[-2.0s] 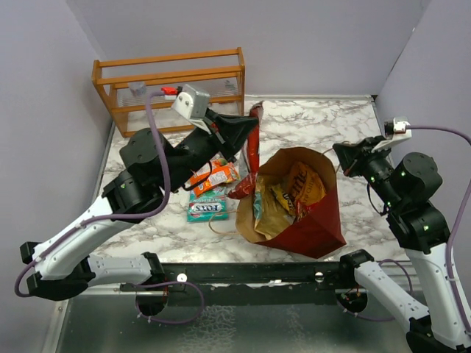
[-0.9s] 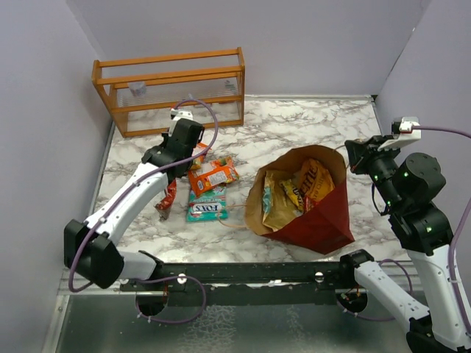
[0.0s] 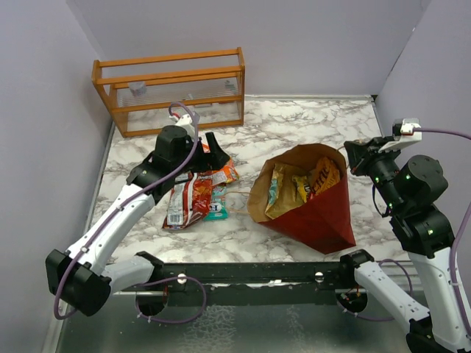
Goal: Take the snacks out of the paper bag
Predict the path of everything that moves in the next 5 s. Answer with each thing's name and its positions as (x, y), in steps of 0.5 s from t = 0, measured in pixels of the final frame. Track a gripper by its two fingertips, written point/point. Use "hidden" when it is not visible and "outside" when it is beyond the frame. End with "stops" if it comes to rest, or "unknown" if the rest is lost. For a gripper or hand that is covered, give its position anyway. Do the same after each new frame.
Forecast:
gold and teal chip bag: (284, 191) (284, 191) (284, 192) (285, 192) (287, 191) (288, 186) (288, 182) (284, 181) (276, 176) (260, 166) (226, 153)
small red snack packet: (311, 199) (311, 199) (311, 199) (312, 199) (314, 197) (309, 202) (304, 205) (300, 209) (302, 211) (303, 212) (307, 215)
robot's left gripper: (210, 159)/(230, 157) (260, 180)/(276, 184) (271, 179)/(285, 184) (268, 184)/(284, 190) (279, 186)/(279, 186) (284, 176)/(284, 176) (283, 172)/(283, 172) (282, 168)/(282, 168) (277, 163)/(277, 163) (257, 152)/(257, 152) (227, 136)/(227, 136)

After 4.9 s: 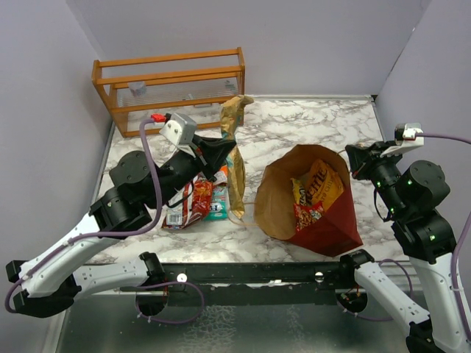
gold and teal chip bag: (234, 156) (188, 141) (203, 164) (186, 153) (168, 148) (147, 150) (163, 164) (174, 180) (171, 183) (165, 181) (162, 181)
robot's left gripper: (235, 140)/(235, 140) (190, 126)/(190, 126) (200, 151)/(200, 151) (177, 146)/(177, 146) (163, 137)/(163, 137) (145, 148)/(145, 148) (168, 158)/(168, 158) (192, 167)/(194, 168) (196, 155)/(220, 162) (221, 185)/(240, 190) (238, 195)/(240, 195)

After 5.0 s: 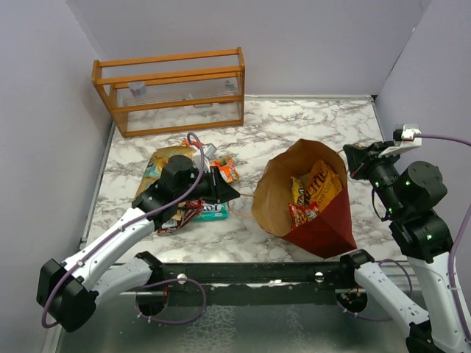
red paper bag: (305, 199) (295, 177) (302, 172) (320, 179) (311, 186) (303, 192) (297, 201) (301, 199) (301, 199) (301, 197) (302, 194)
small red snack packet: (303, 215) hidden hidden (314, 202) (313, 205) (309, 209) hidden (300, 213) (301, 213) (300, 211) (274, 197)
orange chip bag: (322, 187) (308, 182) (308, 177) (318, 172) (316, 173) hidden hidden hidden hidden hidden hidden
yellow M&M's packet: (298, 192) hidden hidden (299, 177) (296, 178) (295, 179) hidden (292, 182) stops
robot's left gripper: (239, 194)/(240, 194) (273, 137)/(273, 137) (270, 168)/(270, 168) (269, 198)/(269, 198) (252, 195)/(256, 196) (245, 191)/(253, 193) (244, 193)/(255, 196) (268, 214)/(279, 218) (285, 211)/(298, 213) (297, 214)/(297, 214) (272, 198)/(272, 198)
robot's right gripper: (346, 144)/(346, 144) (342, 123)/(342, 123) (337, 96)/(337, 96) (307, 139)/(307, 139) (298, 155)/(298, 155) (286, 172)/(286, 172) (274, 185)/(274, 185) (284, 168)/(284, 168) (287, 167)/(287, 167) (291, 166)/(291, 166) (306, 158)/(306, 158)

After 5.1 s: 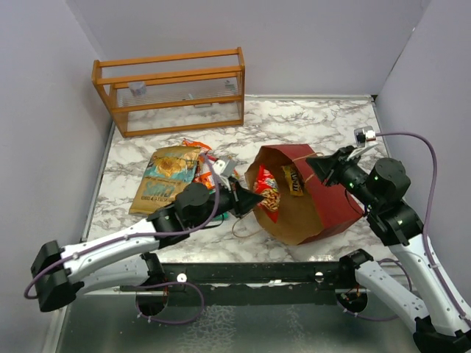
red paper bag: (302, 193) (302, 193) (302, 193) (302, 193) (302, 193) (302, 193) (302, 193) (303, 195) (304, 202) (306, 203) (308, 196)
small red snack packet: (267, 193) (227, 175) (207, 168) (188, 170) (180, 181) (177, 188) (172, 187) stops
robot's left gripper: (263, 196)/(263, 196) (218, 170)/(218, 170) (207, 167)/(207, 167) (187, 169)/(187, 169) (180, 190)/(189, 185) (187, 171)/(201, 164) (227, 182)/(239, 180) (271, 196)/(277, 196) (294, 202)/(299, 202) (309, 192)/(320, 191) (301, 191)/(315, 194)
robot's right gripper: (308, 158)/(308, 158) (310, 158)/(310, 158) (310, 158)/(310, 158) (310, 158)/(310, 158) (311, 160)/(311, 160) (311, 160)/(311, 160) (310, 160)/(310, 160) (309, 161)/(309, 161) (302, 164)/(302, 164) (306, 162)/(306, 162) (319, 148)/(319, 148)

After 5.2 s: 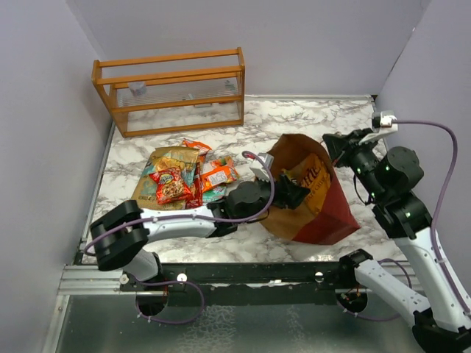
red paper bag: (309, 193) (280, 168) (287, 190) (293, 203) (292, 214) (292, 215) (295, 210) (296, 210) (296, 210) (301, 208) (310, 203)
orange chip bag: (313, 184) (300, 164) hidden (309, 199) hidden hidden (288, 223) (288, 223) (291, 223) (294, 218) (289, 202)
yellow M&M's packet: (290, 180) (279, 164) hidden (291, 190) hidden hidden hidden hidden hidden hidden (305, 189)
robot's left gripper: (293, 185)/(309, 189) (247, 174)/(263, 176) (238, 176)/(255, 178) (260, 191)/(273, 193) (240, 190)/(252, 191) (236, 196)/(249, 195) (258, 206)/(268, 206) (268, 210)/(283, 213) (280, 213)/(288, 214) (286, 198)/(286, 198) (275, 182)/(275, 182)
robot's right gripper: (324, 135)/(324, 135) (320, 117)/(320, 117) (292, 130)/(292, 130) (286, 168)/(286, 168) (268, 189)/(268, 189) (275, 177)/(275, 177) (279, 179)/(279, 179) (280, 177)/(280, 177) (284, 177)/(284, 177) (301, 170)/(302, 170) (315, 163)/(316, 163)

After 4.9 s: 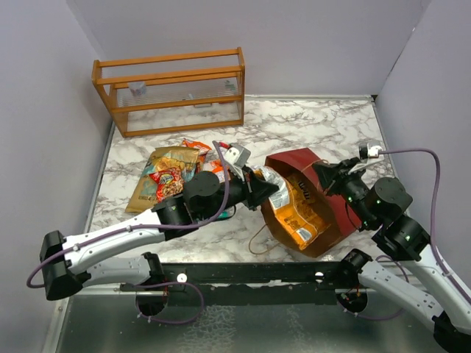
orange chip bag: (292, 207) (274, 182) (251, 155) (233, 152) (214, 162) (207, 171) (202, 177) (193, 179) (192, 181) (195, 183) (195, 183)
robot's left gripper: (278, 186)/(278, 186) (255, 159)/(255, 159) (229, 136)/(229, 136) (207, 124)/(207, 124) (208, 138)/(208, 138) (187, 169)/(187, 169) (175, 161)/(199, 160) (233, 174)/(248, 178) (282, 217)/(297, 230) (299, 212)/(310, 218) (299, 207)/(310, 210)
robot's right gripper: (314, 163)/(314, 163) (321, 164)/(321, 164) (325, 165)/(325, 165) (327, 165)/(327, 165) (325, 165)/(325, 165) (320, 164)/(320, 164) (319, 165)/(319, 165) (320, 163)/(320, 163) (314, 160)/(314, 160) stops

